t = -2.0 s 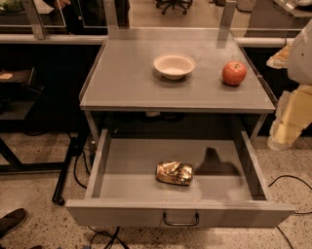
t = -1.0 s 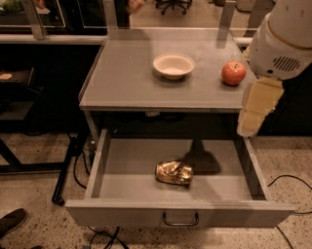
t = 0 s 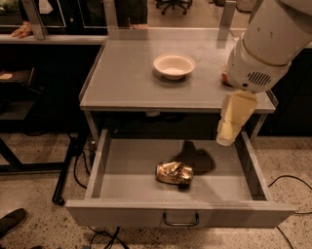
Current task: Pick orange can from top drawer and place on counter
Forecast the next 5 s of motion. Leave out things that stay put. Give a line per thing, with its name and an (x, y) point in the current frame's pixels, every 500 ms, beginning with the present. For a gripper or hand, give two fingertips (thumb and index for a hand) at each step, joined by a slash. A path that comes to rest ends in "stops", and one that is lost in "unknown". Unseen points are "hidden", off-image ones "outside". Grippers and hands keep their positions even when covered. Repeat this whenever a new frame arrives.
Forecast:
robot gripper: (224, 143)/(223, 71) (212, 152)/(215, 82) (206, 157)/(208, 91) (199, 162)/(202, 101) (193, 167)/(195, 111) (185, 183)/(186, 127) (182, 189)/(183, 133) (180, 191)/(180, 135) (177, 191)/(178, 140) (176, 191)/(178, 143) (176, 192)/(180, 146)

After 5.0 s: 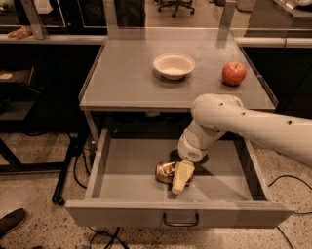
crumpled orange can: (175, 173) (175, 173) (175, 173) (174, 173) (174, 172) (177, 172) (182, 167) (180, 162) (173, 146) (174, 136) (174, 126)
robot gripper: (176, 192)/(180, 146) (177, 193)/(181, 149) (176, 193)/(180, 150) (176, 187)/(179, 156) (176, 182)/(178, 162) (180, 182)/(181, 161) (184, 179)/(186, 157) (182, 174)/(184, 152) (175, 158)/(177, 137) (176, 148)/(178, 127) (176, 139)/(178, 117)
human hand on the right: outside outside outside outside (121, 18)/(131, 27) (128, 9)/(134, 15) outside outside outside outside outside

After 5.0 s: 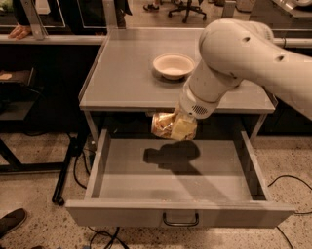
crumpled orange can: (174, 126) (174, 103) (170, 93) (145, 76) (143, 71) (131, 62) (123, 64) (120, 68) (119, 72) (119, 76) (119, 77)
robot gripper: (176, 139)/(178, 117) (176, 116)/(178, 94) (173, 106)/(175, 84) (146, 88)/(150, 67) (144, 82)/(148, 62) (131, 73)/(136, 53) (123, 73)/(127, 55) (120, 77)/(124, 59) (119, 81)/(123, 63) (118, 84)/(122, 67) (118, 86)/(122, 69)
human hand on the left: (18, 38)/(9, 36) (18, 38)/(10, 36) (18, 38)/(10, 36) (18, 38)/(9, 37) (19, 38)/(11, 37) (18, 38)/(9, 36) outside (74, 24)/(69, 25) (81, 26)/(74, 28) (88, 29)/(79, 31) (91, 30)/(81, 32)

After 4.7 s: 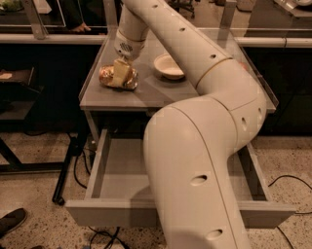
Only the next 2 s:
robot gripper: (117, 86)/(122, 69) (118, 86)/(123, 69) (119, 86)/(123, 69) (118, 88)/(123, 66) (114, 92)/(122, 58)
human hand on the left: (90, 30)/(80, 32) (91, 30)/(82, 33) (92, 30)/(83, 34) (97, 32)/(91, 34) outside

